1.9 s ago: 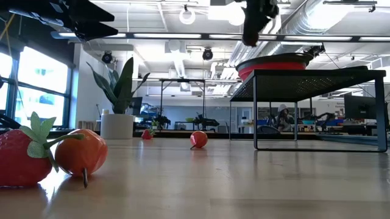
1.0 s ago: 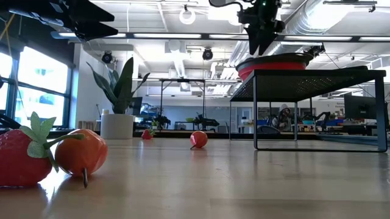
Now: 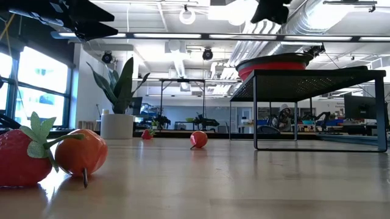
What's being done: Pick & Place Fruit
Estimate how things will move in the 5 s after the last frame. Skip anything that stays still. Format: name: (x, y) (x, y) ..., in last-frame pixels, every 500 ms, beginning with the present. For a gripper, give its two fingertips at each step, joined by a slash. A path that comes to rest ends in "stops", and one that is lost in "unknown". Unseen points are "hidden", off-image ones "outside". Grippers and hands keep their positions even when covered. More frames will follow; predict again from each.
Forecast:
robot's left gripper: (119, 33)/(115, 20) (119, 33)/(115, 20) (119, 33)/(115, 20) (119, 33)/(115, 20) (119, 33)/(115, 19) (119, 33)/(116, 17) (120, 37)/(118, 20) (132, 41)/(133, 25) (144, 46)/(149, 28) (154, 67)/(166, 53) (167, 68)/(184, 58)
robot's right gripper: (254, 23)/(254, 24) outside outside outside outside (237, 5)/(237, 5) (247, 1)/(247, 1) outside outside outside outside

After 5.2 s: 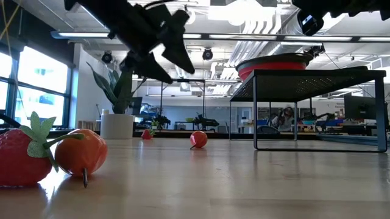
robot's left gripper: (173, 80)/(193, 71) (185, 101)/(209, 97) (181, 117)/(210, 113) (176, 123)/(207, 119) (178, 132)/(209, 129) (187, 132)/(218, 128) (200, 128)/(230, 122) (196, 129)/(227, 124) (185, 136)/(215, 133) (188, 147)/(218, 144) (188, 147)/(218, 144)
robot's right gripper: outside (293, 3)/(293, 3) (294, 8)/(294, 8) (294, 10)/(294, 10) stops

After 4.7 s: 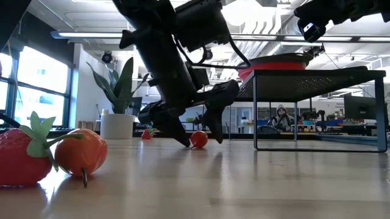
red cherry with stem: (199, 139) (199, 139) (199, 139) (199, 139) (199, 127) (197, 97) (219, 27) (231, 11) (245, 18) (254, 31) (259, 47)
robot's left gripper: (188, 147)/(218, 144) (189, 147)/(215, 145) (193, 147)/(210, 145) (194, 147)/(208, 146) (193, 144)/(207, 143) (194, 105)/(207, 103) (218, 32)/(228, 25) (235, 13)/(243, 4) (245, 22)/(252, 15) (263, 31)/(271, 26) (256, 45)/(265, 42)
robot's right gripper: (295, 12)/(295, 12) (295, 12)/(295, 12) (295, 12)/(295, 12) (295, 12)/(295, 12) (295, 12)/(295, 12) (296, 14)/(296, 14) (297, 17)/(297, 17) stops

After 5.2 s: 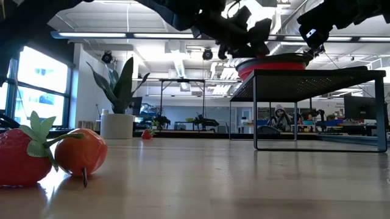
robot's left gripper: (260, 53)/(268, 50) (260, 55)/(269, 52) (259, 56)/(270, 52) (253, 43)/(267, 37) (244, 43)/(257, 37) (220, 34)/(232, 32) (172, 56)/(185, 62) (177, 80)/(192, 82) (183, 82)/(194, 85) (173, 102)/(181, 104) (175, 94)/(182, 89)

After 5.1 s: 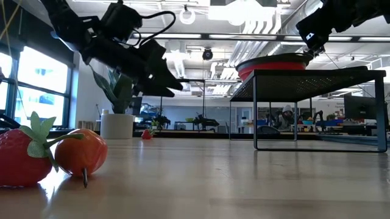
plant in white pot: (118, 100) (118, 100) (118, 100) (118, 100) (118, 100) (118, 100) (118, 100) (118, 100) (115, 100) (109, 100) (106, 100)
robot's left gripper: (175, 95)/(182, 89) (175, 95)/(183, 88) (173, 98)/(182, 90) (173, 96)/(183, 87) (161, 100)/(173, 94) (150, 102)/(153, 102) (142, 117)/(142, 117) (136, 121)/(136, 121) (127, 119)/(127, 119) (118, 121)/(118, 121) (111, 121)/(111, 121)

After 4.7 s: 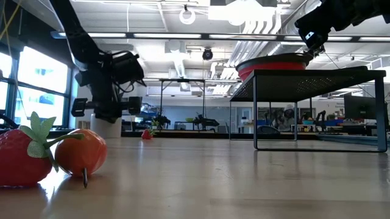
robot's left gripper: (114, 121)/(114, 121) (112, 122)/(112, 122) (142, 103)/(142, 103) (151, 97)/(151, 97) (157, 99)/(157, 99) (153, 108)/(153, 108) (156, 115)/(156, 115) (160, 111)/(159, 115) (161, 112)/(159, 116) (161, 113)/(160, 117) (156, 127)/(155, 132)
robot's right gripper: (295, 24)/(295, 24) (295, 24)/(295, 24) (295, 23)/(295, 23) (295, 23)/(295, 23) (295, 23)/(295, 23) (290, 28)/(290, 28) stops

